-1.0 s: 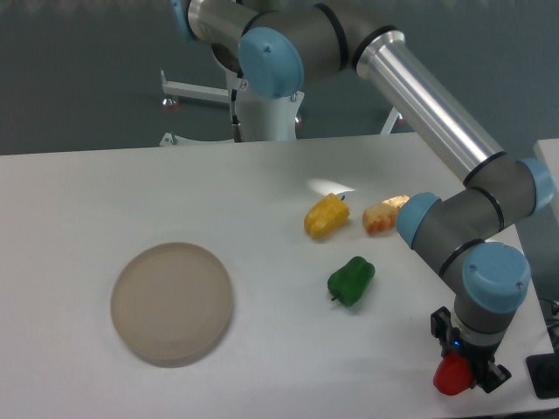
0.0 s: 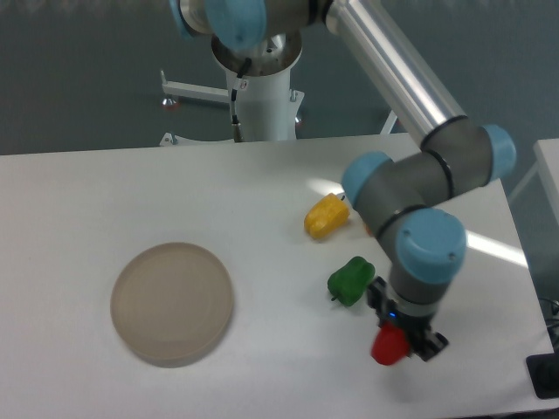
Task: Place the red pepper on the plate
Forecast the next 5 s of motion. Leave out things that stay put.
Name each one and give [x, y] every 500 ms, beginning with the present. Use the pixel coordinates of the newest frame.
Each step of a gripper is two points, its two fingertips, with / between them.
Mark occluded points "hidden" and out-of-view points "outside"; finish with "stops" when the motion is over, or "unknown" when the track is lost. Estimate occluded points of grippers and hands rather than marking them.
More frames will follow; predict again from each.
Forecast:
red bell pepper: [392, 342] [273, 303] [188, 280] [161, 281] [160, 292] [159, 295] [160, 294] stops
gripper: [402, 343]/[381, 323] [292, 308]/[273, 289] [189, 279]/[169, 264] [175, 283]/[155, 270] [174, 295]/[153, 282] [172, 297]/[151, 285] [173, 297]/[151, 285] [176, 298]/[148, 282] [182, 299]/[147, 280] [225, 297]/[182, 273] [298, 324]/[263, 289]

